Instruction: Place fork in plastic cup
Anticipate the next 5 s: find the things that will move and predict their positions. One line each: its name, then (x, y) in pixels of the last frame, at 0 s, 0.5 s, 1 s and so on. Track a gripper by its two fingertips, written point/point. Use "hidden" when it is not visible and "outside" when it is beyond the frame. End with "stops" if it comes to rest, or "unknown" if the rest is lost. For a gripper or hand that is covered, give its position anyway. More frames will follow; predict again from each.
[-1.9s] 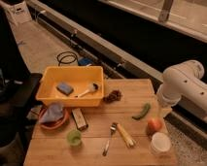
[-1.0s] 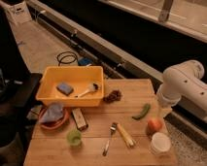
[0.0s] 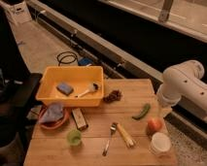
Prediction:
robot's right gripper: (160, 118)/(156, 99) (160, 117)/(155, 98) (145, 116)/(134, 98) (131, 119)/(116, 102) (129, 121)/(114, 104) (118, 130)/(104, 117) (115, 133)/(101, 120) (115, 134)/(101, 122) (115, 136)/(102, 124) (118, 135)/(107, 124) (113, 130)/(111, 128)

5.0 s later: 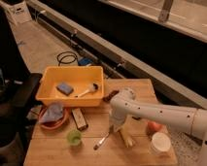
metal fork: (106, 137) (106, 132) (106, 122) (97, 118) (88, 117) (84, 119) (83, 123) (82, 126) (80, 129) (79, 130) (79, 131)
robot's right gripper: (113, 130)/(111, 128) (113, 125)/(112, 124) (115, 115)/(114, 114) (107, 107)/(106, 106) (96, 107)/(95, 106) (91, 110)/(90, 109) (89, 113)/(88, 112) (88, 116)/(87, 115) (86, 118)/(85, 117) (83, 120)/(82, 119) (86, 124)/(79, 118)

